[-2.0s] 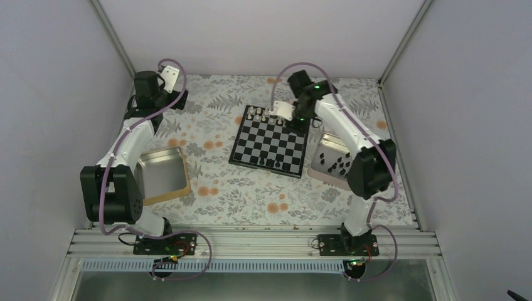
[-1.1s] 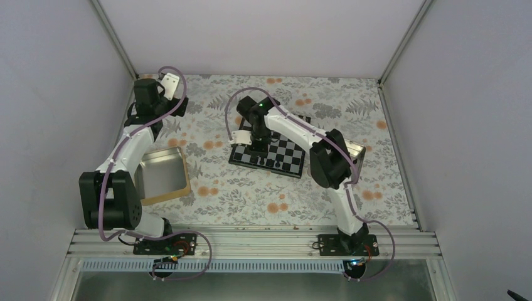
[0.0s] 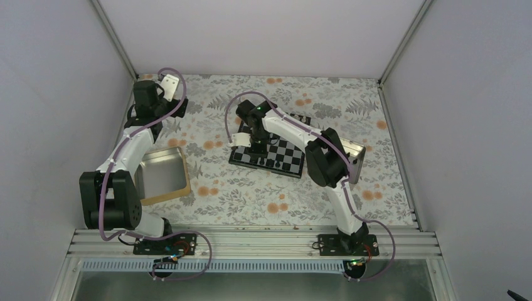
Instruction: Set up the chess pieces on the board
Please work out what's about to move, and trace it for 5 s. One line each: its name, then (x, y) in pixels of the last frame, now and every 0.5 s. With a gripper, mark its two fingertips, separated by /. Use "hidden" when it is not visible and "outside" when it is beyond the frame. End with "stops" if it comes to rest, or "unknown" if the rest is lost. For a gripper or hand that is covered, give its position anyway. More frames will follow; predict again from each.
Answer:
black chess piece: hidden hidden hidden (334, 166) (334, 166) (334, 166) (334, 166) (334, 166) hidden hidden (296, 167)
robot's right gripper: (254, 158)/(254, 157) (254, 161)/(255, 155) (266, 140)/(268, 133) (324, 149)/(328, 143) (335, 159)/(340, 154) (335, 164)/(339, 159) (334, 167)/(338, 162) (335, 167)/(336, 166) (330, 144)/(332, 142) (299, 163)/(300, 161) (293, 170)/(293, 168)

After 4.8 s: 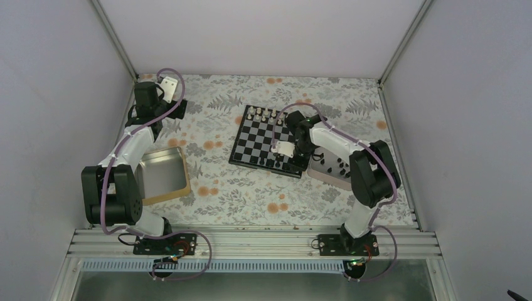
black pawn: hidden hidden hidden hidden (347, 155) (347, 155) (347, 155) (347, 155) (347, 152) hidden (299, 157)
robot's right gripper: (294, 171)/(294, 169) (293, 170)/(294, 168) (296, 169)/(297, 167) (295, 171)/(297, 165) (323, 146)/(328, 139) (349, 153)/(356, 148) (350, 154)/(356, 149) (347, 157)/(351, 154) (346, 151)/(348, 150) (312, 145)/(313, 143) (296, 158)/(296, 157)

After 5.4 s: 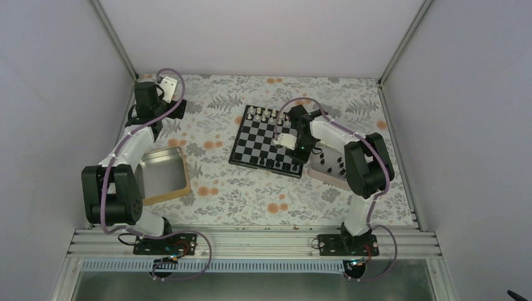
black pawn: (322, 155) (322, 155) (322, 155) (322, 155) (322, 155) (322, 155) (324, 152) hidden hidden (289, 155) (288, 157)
robot's right gripper: (296, 162)/(296, 161) (296, 161)/(297, 160) (296, 162)/(298, 157) (325, 145)/(330, 140) (325, 156)/(329, 152) (323, 157)/(326, 154) (324, 155)/(325, 153) (317, 138)/(318, 137) (292, 149)/(293, 147) (289, 157)/(290, 155) (289, 159)/(290, 158)

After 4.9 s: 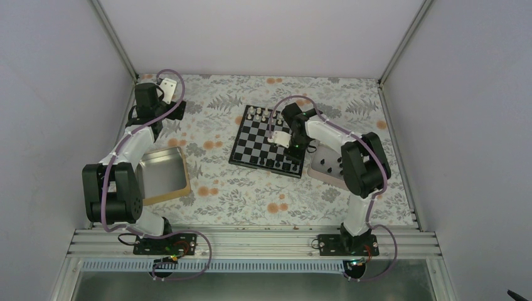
black pawn: (329, 170) (329, 170) (329, 170) (329, 170) (329, 170) (329, 170) (329, 170) hidden hidden (282, 152) (281, 154)
robot's right gripper: (289, 159)/(290, 158) (289, 160)/(290, 157) (291, 160)/(293, 155) (330, 144)/(335, 140) (332, 169)/(336, 164) (330, 170)/(335, 164) (330, 169)/(332, 166) (330, 150)/(332, 149) (295, 139)/(296, 137) (280, 151)/(281, 149) (280, 158)/(280, 156)

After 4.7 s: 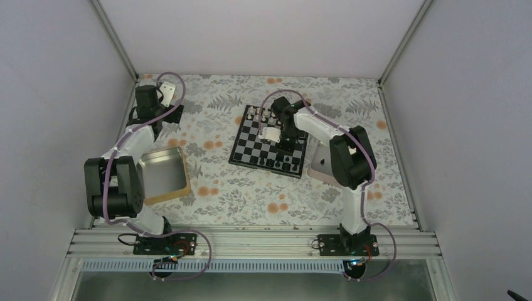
black pawn: (322, 162) (322, 162) (322, 162) (322, 162) (322, 162) (322, 162) (322, 162) (323, 162) (315, 159) (291, 155) (272, 152)
robot's right gripper: (281, 155)/(281, 153) (280, 159)/(281, 157) (279, 157)/(280, 155) (279, 158)/(280, 153) (309, 133)/(313, 126) (328, 154)/(333, 148) (322, 160)/(327, 155) (322, 163)/(325, 160) (321, 150)/(322, 148) (283, 141)/(284, 139) (272, 154)/(273, 152)

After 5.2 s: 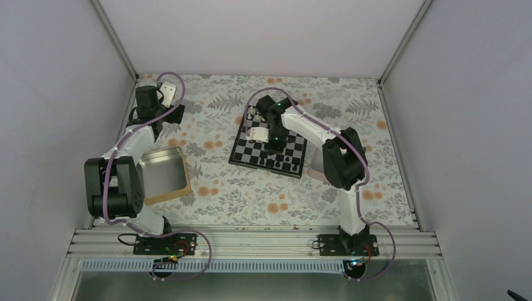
pink metal tin: (336, 162) (336, 162) (336, 162) (336, 162) (336, 162) (336, 162) (336, 162) (336, 162) (337, 160) (338, 154) (348, 152)
robot's left gripper: (156, 99)/(181, 107) (156, 100)/(181, 108) (156, 99)/(181, 107) (155, 99)/(180, 107) (155, 99)/(180, 107) (154, 98)/(179, 106) (181, 47)/(206, 65) (189, 75)/(210, 92) stops
robot's right gripper: (272, 154)/(272, 151) (273, 156)/(273, 154) (273, 156)/(274, 154) (273, 156)/(273, 154) (274, 156)/(276, 148) (318, 121)/(325, 112) (342, 130)/(351, 124) (342, 137)/(350, 128) (341, 138)/(343, 135) (347, 135)/(348, 134) (362, 129)/(363, 128)

